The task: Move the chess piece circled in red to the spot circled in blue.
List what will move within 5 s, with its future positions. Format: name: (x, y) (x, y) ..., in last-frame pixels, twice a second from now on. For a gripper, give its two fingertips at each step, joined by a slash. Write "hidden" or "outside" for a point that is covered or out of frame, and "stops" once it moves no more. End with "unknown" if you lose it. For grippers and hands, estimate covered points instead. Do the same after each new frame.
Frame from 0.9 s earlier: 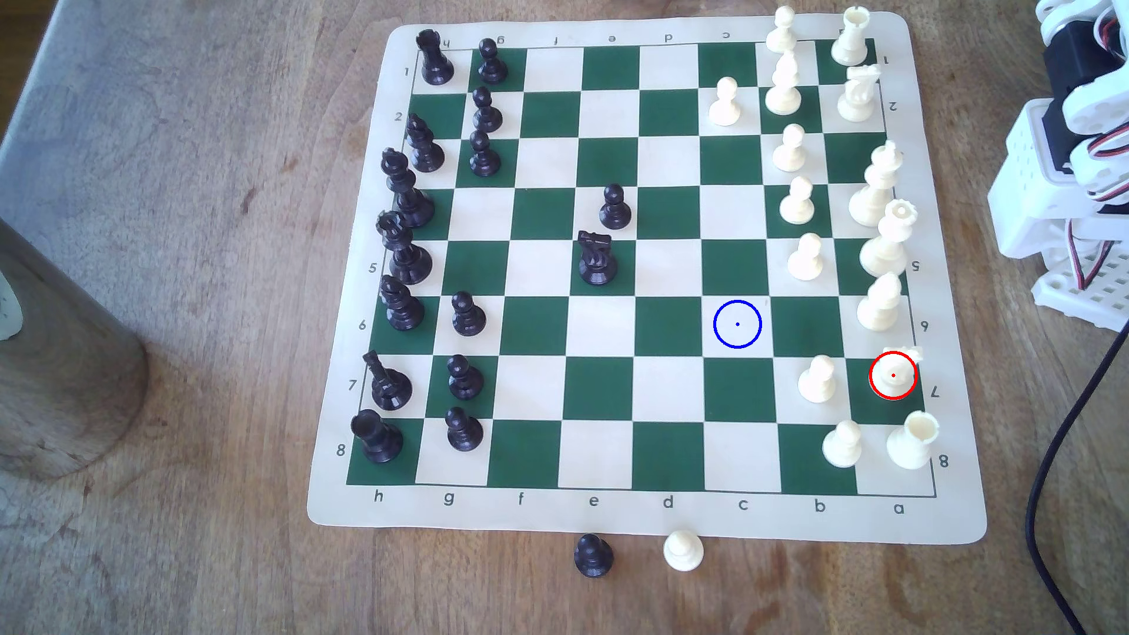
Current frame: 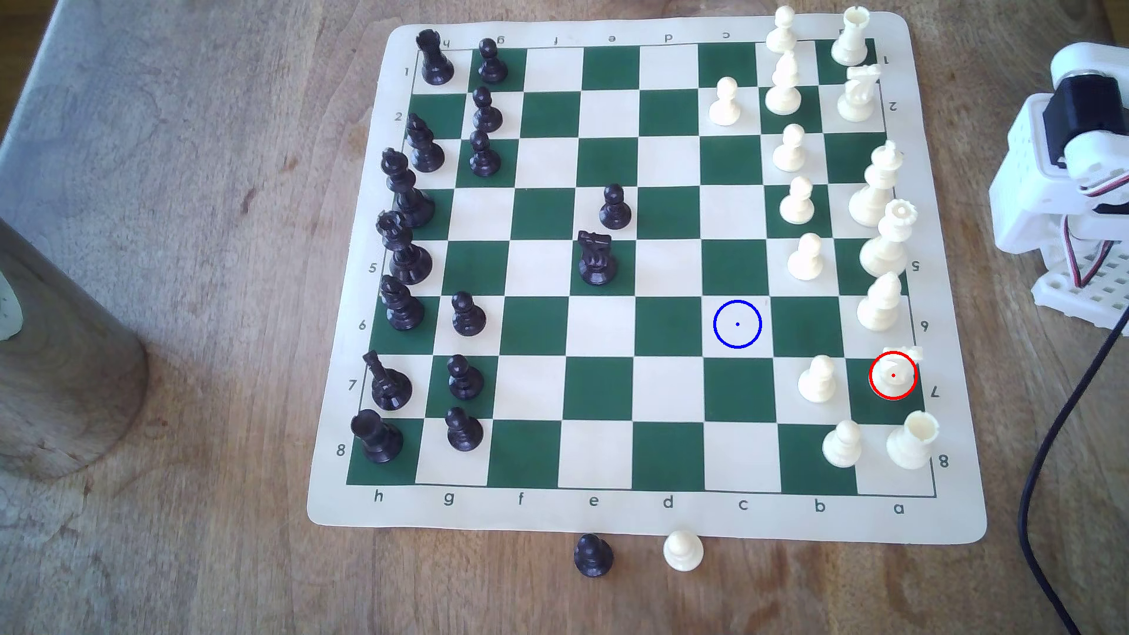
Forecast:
white chess knight: (894, 372) (894, 372) (894, 372) (894, 372) (894, 372) (894, 372) (892, 374) (888, 358) (845, 320) (775, 307) (760, 313)
gripper: outside (930, 124)/(929, 123) (930, 290)/(919, 273) (927, 309)/(906, 272) (890, 328)/(877, 289) (893, 372)/(879, 334) (890, 403)/(881, 381) (895, 401)/(892, 396) (850, 323)/(849, 318) (740, 316)/(740, 311) (720, 324)/(721, 319)

